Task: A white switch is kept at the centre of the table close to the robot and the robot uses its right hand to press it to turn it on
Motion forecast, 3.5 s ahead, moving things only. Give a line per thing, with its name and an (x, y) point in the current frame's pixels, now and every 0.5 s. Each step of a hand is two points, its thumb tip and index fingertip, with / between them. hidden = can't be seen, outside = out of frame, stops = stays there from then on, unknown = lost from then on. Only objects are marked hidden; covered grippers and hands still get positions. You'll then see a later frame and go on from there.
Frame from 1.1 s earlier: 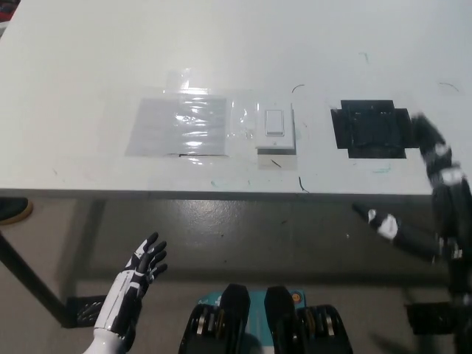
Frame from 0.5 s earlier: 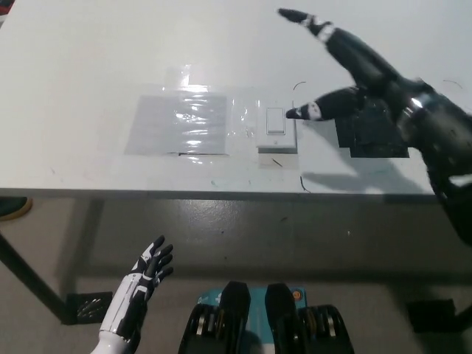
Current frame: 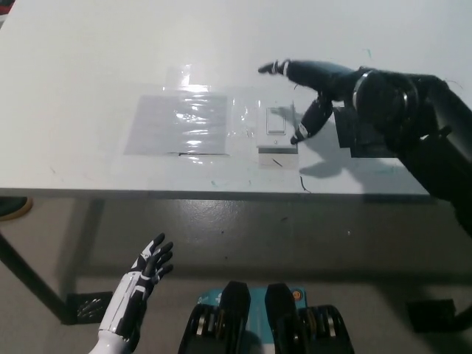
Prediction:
right robot hand: (292, 142)/(259, 71) (299, 172)/(261, 111) (297, 188)/(259, 133) (301, 166)/(266, 108) (330, 98)/(314, 16) (378, 210)/(364, 103) (348, 306)/(368, 209) (323, 298)/(355, 230)

